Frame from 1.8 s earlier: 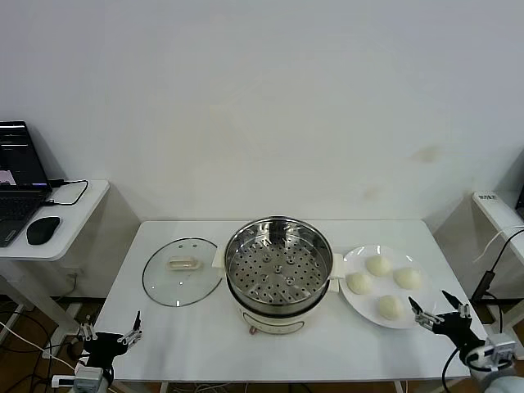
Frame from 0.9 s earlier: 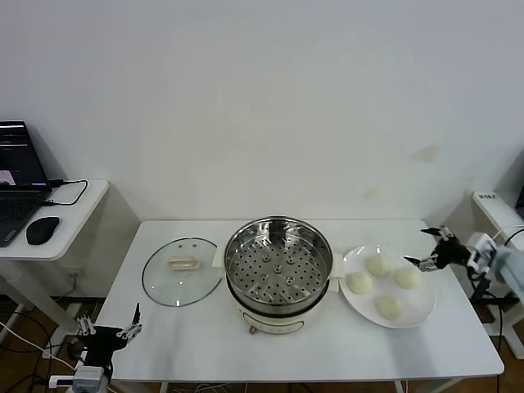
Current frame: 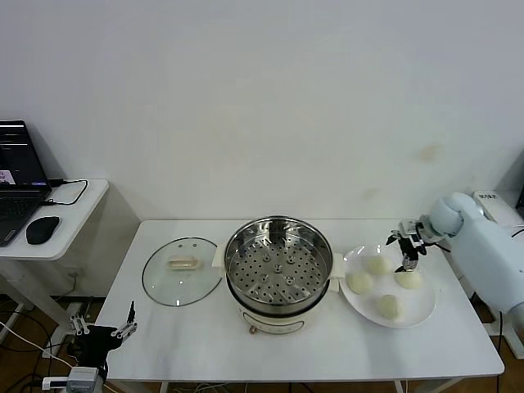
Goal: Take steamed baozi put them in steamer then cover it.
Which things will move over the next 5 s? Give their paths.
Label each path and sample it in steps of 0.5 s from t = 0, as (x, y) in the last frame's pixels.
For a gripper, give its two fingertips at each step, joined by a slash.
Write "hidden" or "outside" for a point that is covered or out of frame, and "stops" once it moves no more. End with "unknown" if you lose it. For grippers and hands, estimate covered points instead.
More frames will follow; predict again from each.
white baozi: (378, 264) (378, 264) (378, 264) (378, 264) (380, 262) (376, 240) (345, 219) (298, 206) (276, 215) (274, 232) (275, 239)
robot's left gripper: (92, 298)/(132, 302) (93, 302)/(133, 306) (94, 303)/(134, 308) (96, 306)/(135, 310) (98, 307)/(137, 311) (97, 304)/(137, 308) (85, 308)/(126, 312) (78, 310)/(120, 314) (80, 312)/(121, 317) (86, 314)/(126, 318) (90, 315)/(129, 319)
robot's right gripper: (385, 246)/(392, 271) (378, 249)/(386, 274) (377, 252)/(384, 276) (377, 253)/(383, 275) (381, 255)/(385, 270) (375, 225)/(378, 240) (314, 193)/(325, 208) (273, 196)/(289, 207) (265, 219)/(283, 227) (266, 234)/(284, 240) (270, 242)/(288, 248)

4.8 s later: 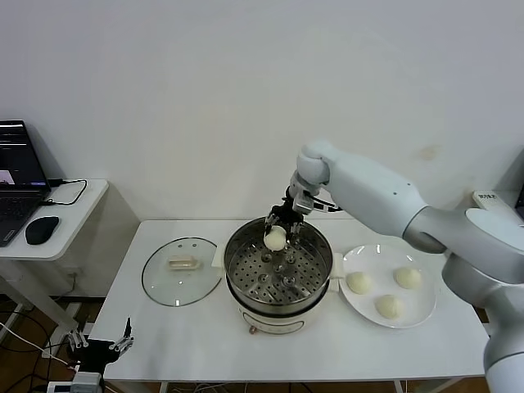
robot's left gripper: (90, 314)/(129, 319) (90, 316)/(129, 320) (91, 317)/(130, 321) (94, 313)/(133, 318) (99, 312)/(138, 318) (101, 312)/(140, 317) (100, 314)/(139, 320) (102, 319)/(139, 324) stops
robot's right gripper: (270, 240)/(287, 246) (269, 241)/(286, 247) (263, 230)/(290, 241) (290, 198)/(313, 223) (359, 207)/(368, 236) (390, 246)/(395, 275) (379, 262)/(384, 289) (364, 264)/(370, 290) (358, 268)/(365, 294) (359, 271)/(365, 296) (360, 274)/(365, 294)

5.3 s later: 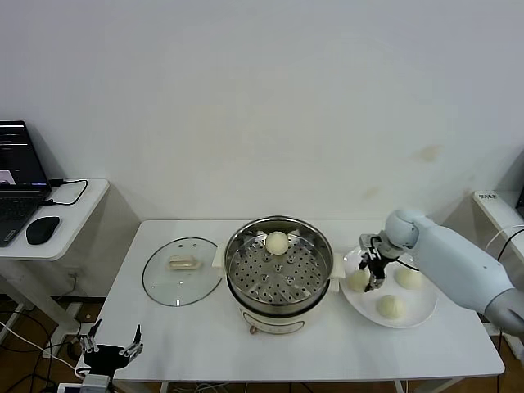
white baozi: (359, 280) (362, 247) (319, 238) (276, 229) (254, 246) (248, 262) (249, 267) stops
robot's left gripper: (101, 320)/(139, 325) (99, 312)/(138, 318) (95, 307)/(134, 312) (93, 304)/(133, 309) (94, 304)/(134, 309) (96, 306)/(136, 310) (97, 307)/(137, 311) (101, 307)/(140, 312) (108, 314)/(146, 319) (108, 319)/(146, 324) (108, 323)/(144, 328)
robot's right gripper: (363, 269)/(368, 288) (357, 227)/(363, 247) (313, 201)/(321, 222) (267, 221)/(276, 241) (251, 244)/(258, 264) (249, 257)/(256, 277) (249, 248)/(258, 275) (306, 221)/(314, 250) (377, 251)/(385, 282) (398, 280)/(408, 310) (391, 290)/(400, 318)

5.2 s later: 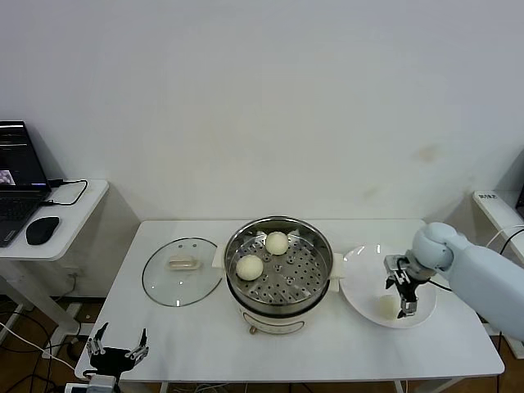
white baozi: (391, 307) (391, 307) (392, 301) (393, 295) (352, 272) (312, 248) (289, 252) (278, 274) (272, 287) stops
robot's left gripper: (108, 324)/(145, 329) (110, 325)/(146, 330) (111, 325)/(148, 331) (114, 321)/(150, 326) (104, 317)/(141, 322) (99, 315)/(138, 319) (98, 315)/(137, 319) (99, 317)/(137, 321) (100, 318)/(138, 322) (101, 317)/(139, 322) (105, 315)/(143, 320)
robot's right gripper: (388, 291)/(397, 319) (387, 294)/(397, 322) (390, 299)/(397, 318) (388, 280)/(395, 299) (345, 232)/(356, 250) (295, 229)/(314, 241) (275, 254)/(297, 259) (267, 274)/(289, 276) (261, 287)/(283, 288) (256, 283)/(289, 286) (278, 239)/(307, 258)

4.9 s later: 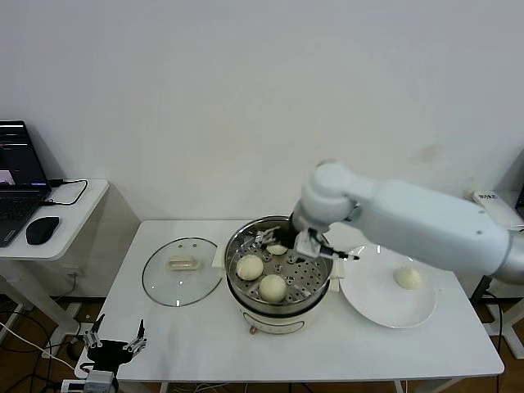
white baozi: (408, 278) (408, 278) (408, 278) (408, 278) (408, 278) (408, 278) (408, 278) (408, 274) (402, 258) (368, 227) (318, 225)
robot's left gripper: (104, 315)/(142, 320) (109, 316)/(147, 321) (110, 318)/(147, 323) (108, 322)/(145, 326) (108, 324)/(144, 329) (109, 326)/(145, 331) (110, 327)/(146, 332) (110, 327)/(146, 332) (110, 323)/(145, 328) (102, 316)/(139, 322) (98, 310)/(135, 316)
robot's right gripper: (268, 247)/(299, 262) (336, 221)/(350, 251) (382, 229)/(386, 258) (396, 245)/(401, 271) (403, 259)/(412, 285) (406, 264)/(414, 289) (405, 265)/(413, 291) (407, 267)/(413, 286) (406, 248)/(410, 268) (363, 219)/(366, 240) (318, 218)/(323, 240)

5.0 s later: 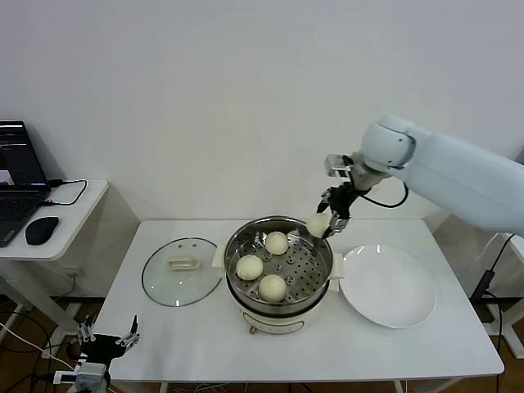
white baozi: (318, 225) (300, 246) (300, 257) stops
robot's left gripper: (98, 310)/(135, 316) (99, 309)/(137, 314) (101, 310)/(138, 315) (106, 310)/(143, 315) (110, 302)/(147, 306) (115, 291)/(152, 296) (122, 277)/(154, 290) (142, 262)/(159, 281) (160, 253)/(170, 273) (171, 247)/(179, 267) (171, 241)/(177, 261)
robot's right gripper: (318, 218)/(323, 240) (301, 240)/(306, 261) (301, 250)/(305, 271) (304, 241)/(309, 268) (317, 204)/(310, 233) (354, 191)/(331, 213) (395, 220)/(366, 230) (428, 251)/(396, 254) (443, 264)/(409, 265) (450, 272)/(416, 272) (453, 275)/(419, 275)

